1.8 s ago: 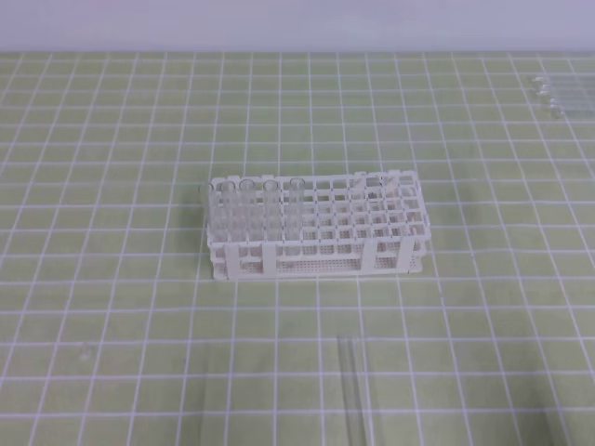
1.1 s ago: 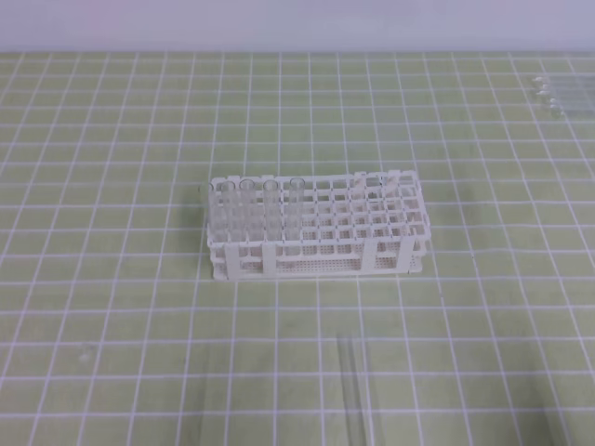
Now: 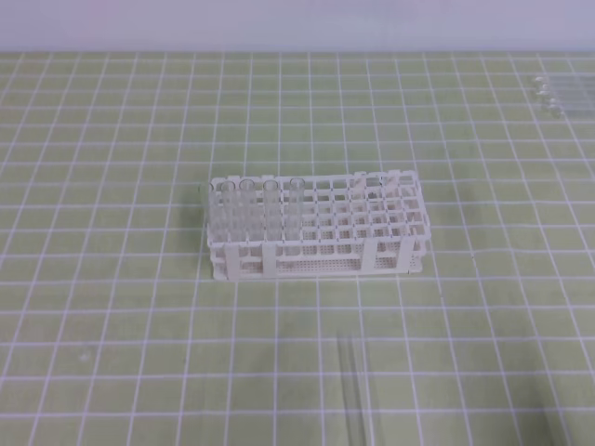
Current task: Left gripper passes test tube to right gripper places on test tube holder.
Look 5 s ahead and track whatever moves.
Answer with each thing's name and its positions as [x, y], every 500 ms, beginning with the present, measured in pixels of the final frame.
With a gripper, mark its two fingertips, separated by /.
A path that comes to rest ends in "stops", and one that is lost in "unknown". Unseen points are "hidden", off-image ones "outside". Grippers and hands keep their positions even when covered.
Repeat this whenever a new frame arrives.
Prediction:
left gripper: outside outside outside outside [333, 384]/[348, 386] [331, 410]/[381, 416] [345, 442]/[398, 444] [343, 444]/[397, 444] [349, 444]/[381, 444] [353, 444]/[368, 444] [327, 400]/[341, 402]

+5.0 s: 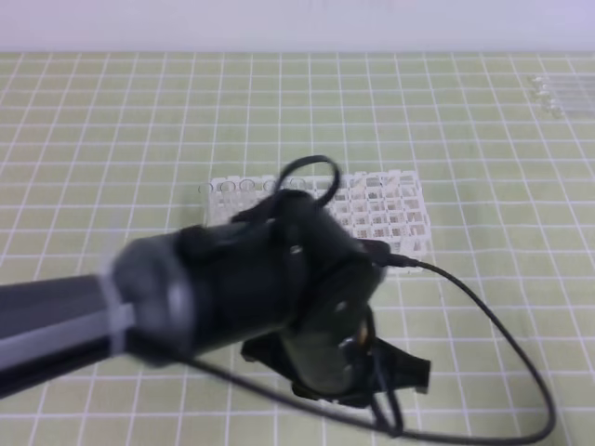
clear glass test tube: hidden [353, 342] [336, 391] [325, 421] [327, 423] [329, 425] [327, 415] [373, 433] [411, 444] hidden hidden
left gripper: [327, 400]/[341, 402] [309, 409]/[322, 421] [296, 421]/[307, 437] [289, 428]/[297, 444] [291, 430]/[299, 444] [293, 432]/[301, 444] [290, 431]/[300, 444] [329, 440]/[339, 444] [373, 444]/[382, 444] [424, 444]/[433, 444] [476, 444]/[484, 444]

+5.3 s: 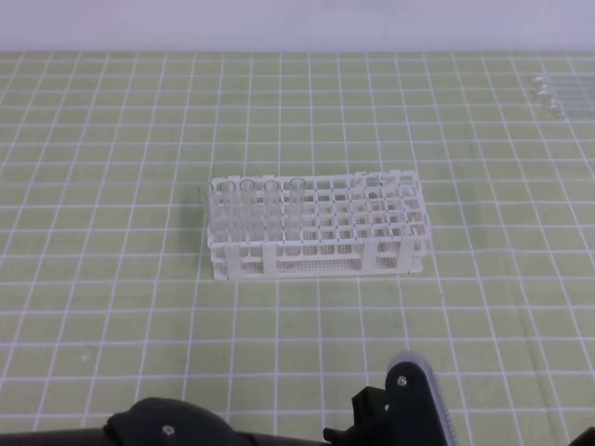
clear glass test tube: hidden hidden hidden hidden hidden hidden hidden hidden [589, 375] [558, 250] [512, 162]
left gripper: [507, 444]/[514, 444] [513, 444]/[521, 444] [518, 444]/[526, 444] [521, 444]/[531, 444] [525, 444]/[536, 444] [522, 444]/[541, 444] [493, 428]/[512, 431] [446, 398]/[459, 407] [329, 335]/[342, 351] [211, 353]/[221, 362] [160, 362]/[171, 369]
right gripper: [569, 444]/[593, 413] [569, 442]/[593, 410] [571, 438]/[589, 412] [571, 435]/[588, 412] [571, 433]/[587, 412] [571, 432]/[587, 413] outside outside outside [540, 223]/[560, 199] [487, 131]/[507, 105]

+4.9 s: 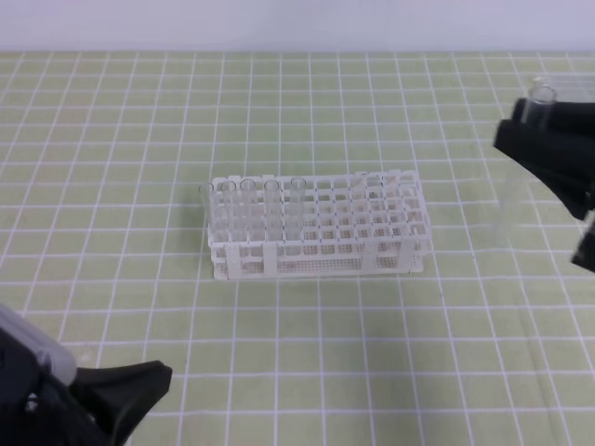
clear glass test tube: [521, 165] [476, 147] [480, 147] [454, 140] [398, 132] [366, 143] [334, 153] [313, 172] [310, 191] [310, 201] [311, 212]
right gripper: [496, 136]/[517, 109] [451, 111]/[466, 88] [455, 110]/[470, 88] [428, 99]/[446, 80] [368, 88]/[388, 73] [340, 96]/[360, 83] [312, 105]/[332, 93] [294, 123]/[314, 112] [290, 145]/[309, 135] [289, 155]/[309, 145] [286, 159]/[311, 146]

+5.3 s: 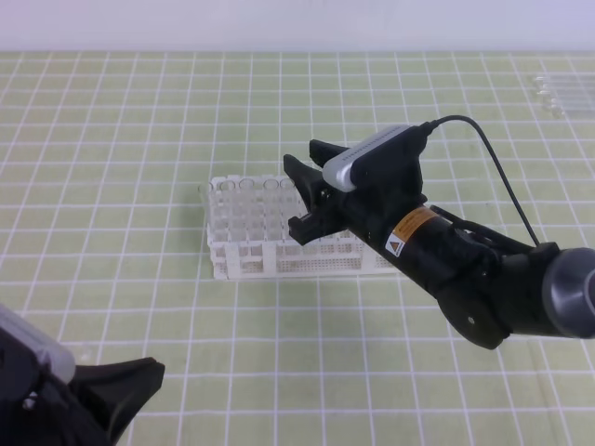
left gripper: [152, 359]/[165, 366] [152, 359]/[165, 366] [152, 359]/[165, 366] [152, 359]/[165, 366] [152, 359]/[165, 366] [152, 359]/[165, 366] [152, 359]/[165, 366] [70, 323]/[81, 332] outside outside outside
right gripper: [284, 162]/[311, 146] [390, 101]/[410, 86] outside outside outside outside outside outside outside outside outside

